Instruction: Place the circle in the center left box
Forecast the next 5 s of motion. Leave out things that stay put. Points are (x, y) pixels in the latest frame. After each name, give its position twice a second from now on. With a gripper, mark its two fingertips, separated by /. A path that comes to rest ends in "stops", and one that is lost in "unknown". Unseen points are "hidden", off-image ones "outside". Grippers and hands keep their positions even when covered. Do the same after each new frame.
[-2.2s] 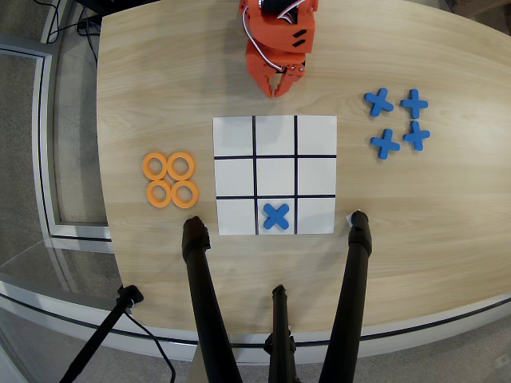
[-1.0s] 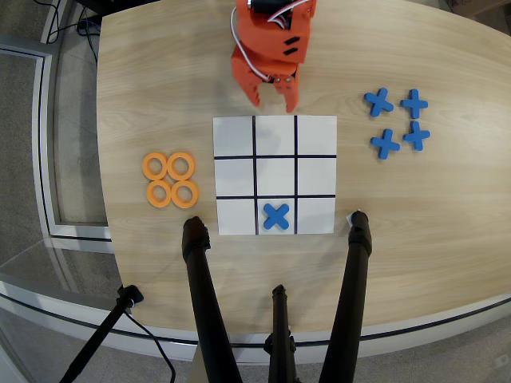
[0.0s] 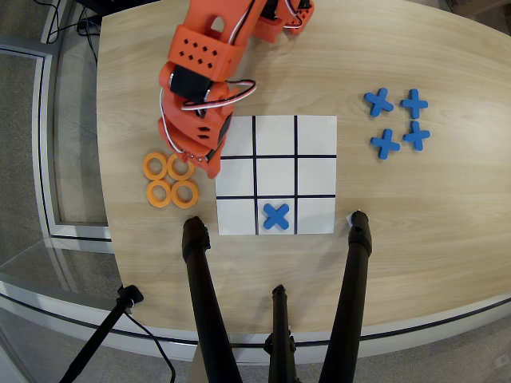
orange ring: (180, 166) (180, 163) (180, 161) (182, 157) (196, 151) (210, 144) (249, 148) (323, 169) (320, 171) (316, 174) (315, 174)
gripper: (192, 160)/(208, 171) (185, 161)/(200, 171) (184, 159)/(199, 169) (190, 156)/(202, 164) (191, 155)/(193, 157) (205, 146)/(208, 147) (269, 142)/(272, 143) (334, 167)/(337, 167) (324, 167)/(327, 167) (326, 172)/(328, 172) (327, 174)/(332, 175)

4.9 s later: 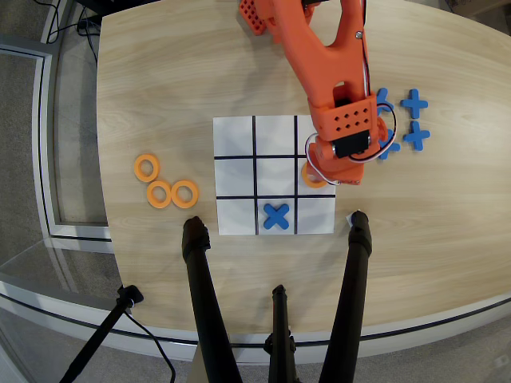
gripper: (326, 172)/(330, 173) (327, 208)/(341, 211) (254, 113)/(267, 117) (268, 95)/(270, 96) (213, 54)/(213, 54) (203, 13)/(203, 13) stops

